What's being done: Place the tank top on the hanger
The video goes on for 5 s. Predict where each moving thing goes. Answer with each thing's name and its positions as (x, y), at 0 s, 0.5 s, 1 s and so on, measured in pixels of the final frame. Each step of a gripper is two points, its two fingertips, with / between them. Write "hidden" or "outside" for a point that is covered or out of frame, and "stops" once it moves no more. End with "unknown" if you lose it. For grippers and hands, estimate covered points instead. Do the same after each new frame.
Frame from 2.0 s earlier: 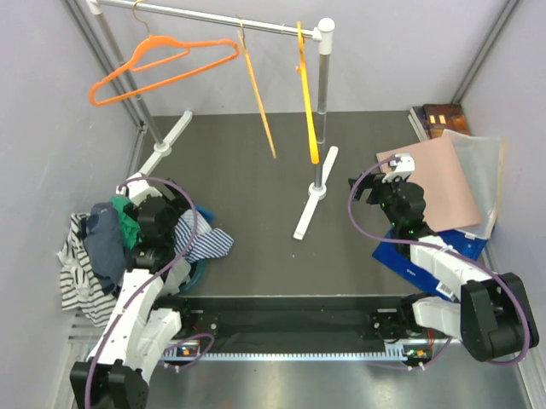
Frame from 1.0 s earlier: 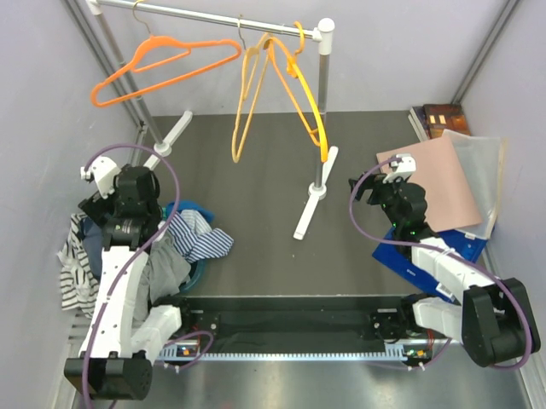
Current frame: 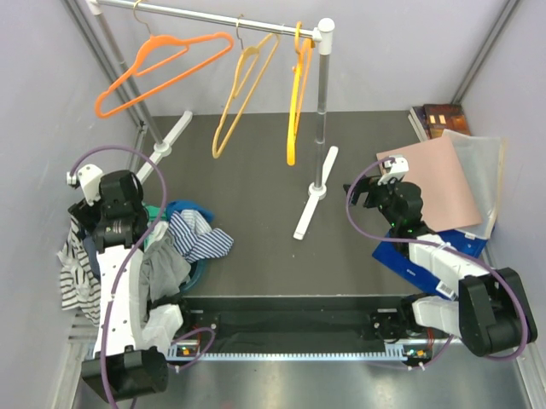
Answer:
navy tank top: (103, 244) (99, 239) (77, 216) (109, 140) (140, 119) (163, 148) (195, 178) (203, 189) (243, 203) (257, 223) (264, 230)
bright yellow plastic hanger: (298, 89) (287, 87) (290, 83) (292, 83) (291, 80) (290, 83) (291, 82) (290, 85) (289, 88) (297, 90) (302, 90)
orange hanger: (160, 66) (160, 65) (159, 65) (161, 66) (170, 66) (166, 66) (172, 66) (183, 62) (215, 66) (239, 92) (238, 84)
robot's left gripper: (89, 226)/(110, 209) (98, 205)/(98, 205) (78, 157)/(78, 157) (61, 87)/(61, 87) (93, 56)/(93, 56) (138, 112)/(138, 112) (185, 162)/(185, 162) (208, 190)/(208, 190) (264, 202)/(264, 202) (292, 233)/(315, 243) (251, 209)/(279, 212)
robot's right gripper: (346, 184)/(372, 180) (345, 185)/(371, 182) (344, 187)/(371, 183) (344, 187)/(370, 183) (343, 185)/(369, 181) (340, 188)/(366, 183) (340, 188)/(365, 183) (339, 187)/(364, 181) (338, 188)/(363, 182) (330, 195)/(355, 189) (296, 213)/(316, 202)

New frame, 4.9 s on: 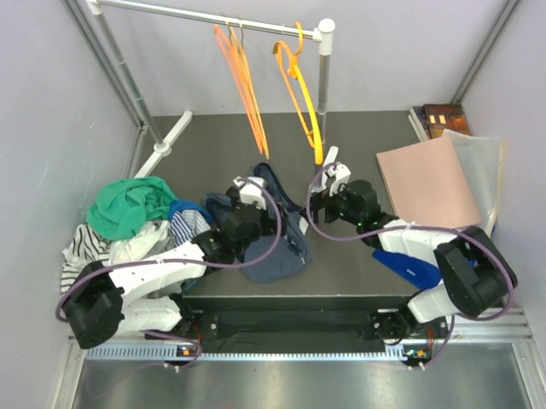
navy tank top: (264, 230) (266, 229) (265, 232) (265, 232) (263, 231) (254, 224) (256, 229) stops
bright yellow plastic hanger: (302, 90) (305, 85) (305, 90) (291, 91) (289, 89) (289, 86) (288, 84) (289, 86) (288, 88) (287, 89) (294, 89)
orange hanger: (240, 84) (230, 90) (241, 86) (231, 90) (235, 87) (236, 92) (232, 88) (231, 90) (230, 87) (226, 89) (232, 87)
robot's left gripper: (258, 211)/(286, 215) (226, 215)/(249, 210) (237, 214)/(241, 213) (239, 207)/(239, 207) (222, 198)/(222, 198) (219, 165)/(219, 165) (215, 205)/(215, 205) (215, 209)/(215, 209) (215, 211)/(215, 211) (215, 211)/(215, 211) (211, 201)/(211, 201)
robot's right gripper: (300, 211)/(321, 200) (282, 222)/(284, 220) (267, 255)/(271, 248) (258, 234)/(273, 218) (269, 226)/(270, 226) (273, 239)/(278, 234) (264, 212)/(282, 205) (262, 189)/(283, 188) (269, 187)/(290, 187) (275, 183)/(276, 183) (281, 181)/(281, 181)

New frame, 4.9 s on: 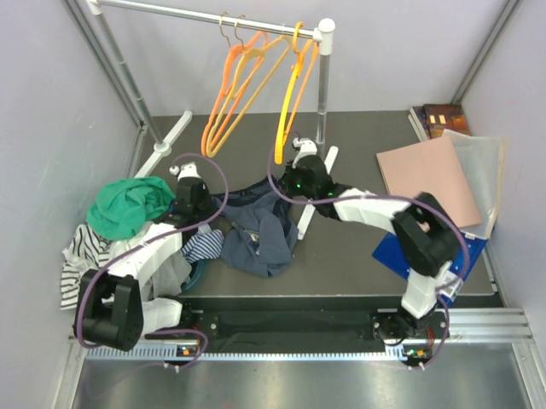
bright yellow plastic hanger: (293, 89) (296, 89) (291, 90) (294, 90) (296, 91) (298, 91) (299, 90) (297, 80) (307, 87) (309, 143) (306, 178)
robot's left gripper: (211, 206)/(211, 206) (217, 205)/(217, 205) (205, 209)/(230, 200) (201, 202)/(227, 193) (199, 202)/(225, 193) (198, 201)/(224, 193) (198, 202)/(224, 193) (196, 201)/(222, 192) (194, 201)/(220, 192) (201, 195)/(226, 186) (206, 191)/(222, 184)
robot's right gripper: (279, 182)/(280, 182) (298, 208)/(300, 208) (308, 198)/(333, 192) (327, 151)/(357, 141) (288, 92)/(320, 80) (273, 97)/(305, 88) (295, 105)/(300, 103) (296, 96)/(299, 95) (309, 106)/(312, 105) (315, 160)/(318, 159) (318, 188)/(320, 187)

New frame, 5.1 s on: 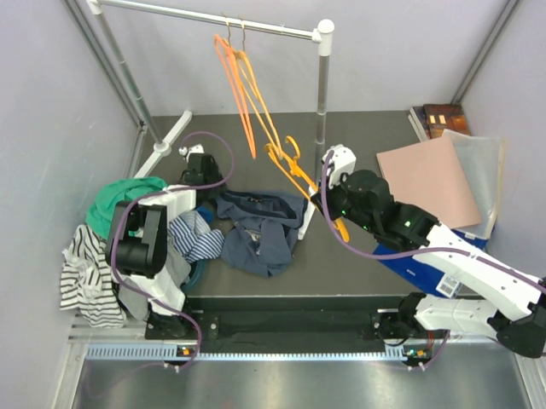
bright yellow plastic hanger: (305, 185) (290, 208) (283, 210) (280, 210) (273, 207) (266, 209) (262, 206) (259, 201) (256, 202) (253, 207) (249, 210)
robot's left gripper: (209, 192)/(223, 186) (223, 186)/(223, 186) (228, 171)/(228, 171) (235, 170)/(235, 170) (246, 174)/(246, 174) (234, 181)/(243, 181) (221, 180)/(242, 180) (225, 183)/(245, 187) (240, 184)/(262, 190) (237, 177)/(257, 182) (243, 181)/(257, 185)
robot's right gripper: (313, 196)/(315, 195) (302, 216)/(304, 215) (297, 218)/(299, 216) (295, 221)/(296, 220) (286, 215)/(288, 214) (279, 215)/(280, 214) (276, 213)/(277, 212) (273, 208)/(274, 206) (270, 210)/(271, 209) (266, 214)/(267, 212) (263, 214)/(264, 213)

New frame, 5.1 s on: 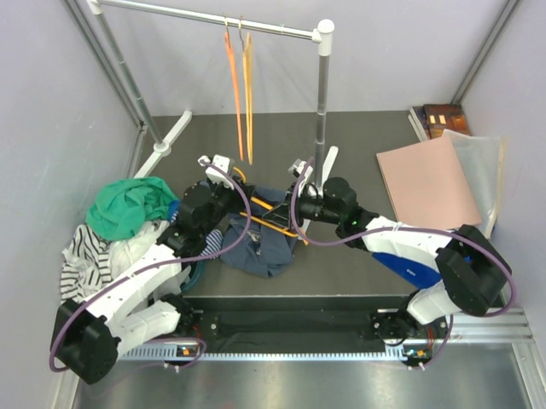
bright yellow plastic hanger: (248, 210) (242, 210) (241, 208) (241, 209) (237, 207) (232, 203) (231, 201) (233, 203) (235, 202) stops
robot's left gripper: (246, 182)/(254, 184) (239, 183)/(242, 184) (237, 183)/(239, 183) (236, 183)/(238, 183) (229, 181)/(231, 181) (224, 177)/(227, 178) (224, 179)/(226, 179) (226, 181)/(228, 181) (227, 181)/(229, 181) (219, 178)/(222, 178) (225, 179)/(227, 179)
robot's right gripper: (263, 215)/(264, 213) (257, 216)/(267, 205) (282, 191)/(298, 185) (282, 216)/(296, 211) (296, 211)/(296, 211) (307, 219)/(307, 219) (310, 224)/(311, 224) (296, 214)/(296, 214) (256, 204)/(257, 204) (257, 210)/(257, 210) (255, 218)/(272, 203)

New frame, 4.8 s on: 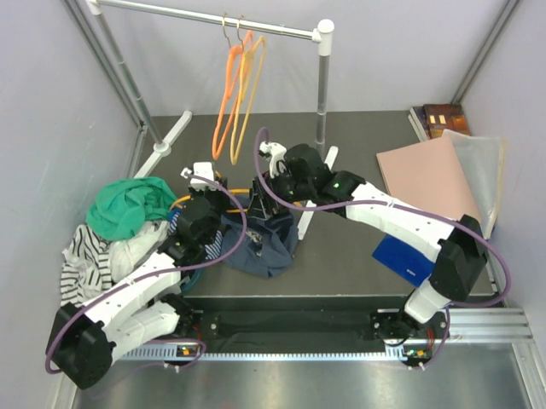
navy tank top: (255, 232) (258, 233) (257, 236) (257, 237) (261, 226) (271, 208) (280, 180) (289, 155) (285, 143) (282, 135) (282, 130)
bright yellow plastic hanger: (236, 199) (240, 207) (247, 213) (259, 214) (281, 203) (296, 181) (306, 153) (314, 122) (303, 98) (296, 83) (295, 75)
robot's left gripper: (223, 178)/(225, 178) (230, 183)/(232, 183) (242, 187)/(245, 188) (241, 190)/(255, 194) (230, 184)/(258, 193) (222, 184)/(251, 191) (216, 183)/(246, 188) stops
robot's right gripper: (248, 214)/(263, 204) (272, 213)/(288, 192) (269, 227)/(278, 211) (273, 222)/(274, 221) (299, 215)/(300, 214) (313, 197)/(315, 196) (326, 180)/(328, 180) (327, 148)/(330, 148) (316, 127)/(318, 127) (303, 101)/(305, 100) (309, 99)/(311, 99)

